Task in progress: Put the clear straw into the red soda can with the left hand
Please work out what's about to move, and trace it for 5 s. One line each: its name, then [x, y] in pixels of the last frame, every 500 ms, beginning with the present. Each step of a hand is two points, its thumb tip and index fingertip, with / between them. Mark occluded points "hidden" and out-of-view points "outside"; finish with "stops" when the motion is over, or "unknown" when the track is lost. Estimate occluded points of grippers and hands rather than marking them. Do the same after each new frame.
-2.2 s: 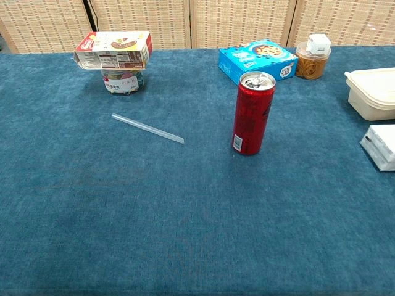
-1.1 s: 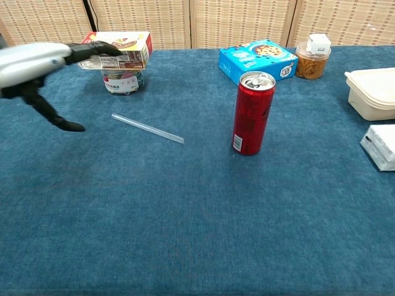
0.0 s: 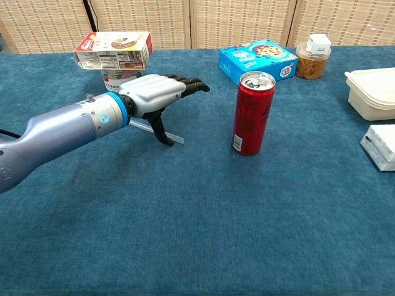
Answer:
clear plastic straw: [148, 128] [152, 124] [152, 123] [152, 123] [154, 124] [160, 129] [162, 132] [162, 133] [162, 133] [162, 133] [160, 125]
left robot hand: [172, 144]/[209, 89] [183, 130]/[217, 73] [166, 132]/[199, 75] [128, 145]/[162, 93] [109, 155]/[144, 103] [105, 173]/[148, 119] [101, 177]/[152, 117] [108, 177]/[162, 112] [156, 178]/[203, 112] [179, 173]/[214, 113] [186, 161]/[214, 104]

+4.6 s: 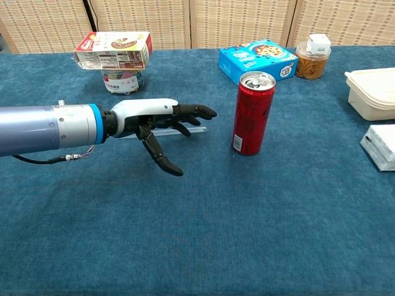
clear plastic straw: [162, 133] [159, 123] hidden [138, 93] [138, 93] [138, 93] [138, 93] [148, 99] [160, 105] stops
left robot hand: [182, 174]/[216, 115] [186, 158]/[213, 101] [176, 142]/[199, 86] [139, 133]/[163, 76] [97, 132]/[119, 77] [83, 132]/[101, 81] [103, 134]/[122, 84] [126, 139]/[149, 87] [140, 135]/[169, 85] [129, 122]/[160, 90] [120, 122]/[154, 98]

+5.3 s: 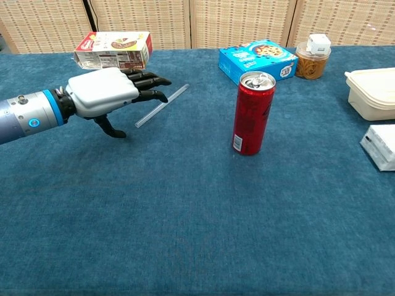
clear plastic straw: [162, 105] [162, 105] [163, 105] [165, 105] [165, 104] [164, 105] [155, 105] [152, 98] [161, 81] [169, 57] [175, 23]
left robot hand: [125, 136]/[167, 102] [129, 125]/[158, 108] [133, 125]/[158, 111] [141, 124]/[159, 114] [143, 123]/[160, 114] [147, 124]/[161, 117] [150, 124]/[159, 120] [155, 118]/[161, 115] [162, 91]/[167, 87] [165, 50]/[170, 44] outside

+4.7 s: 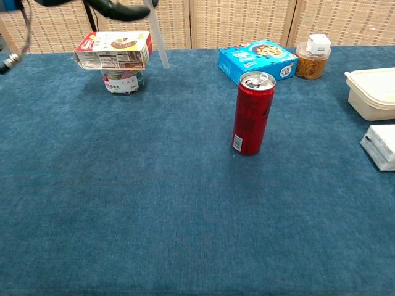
clear plastic straw: [157, 31] [187, 17] [218, 18] [234, 23] [238, 27] [239, 32] [243, 39] [246, 46] [247, 58] [249, 69] [251, 91]
left robot hand: [149, 10]/[154, 4] outside outside outside [231, 0]/[238, 0] [231, 0]/[238, 0] [234, 1]/[240, 0] [238, 7]/[243, 4] [243, 24]/[247, 19] [246, 43]/[250, 37] [247, 46]/[260, 38]

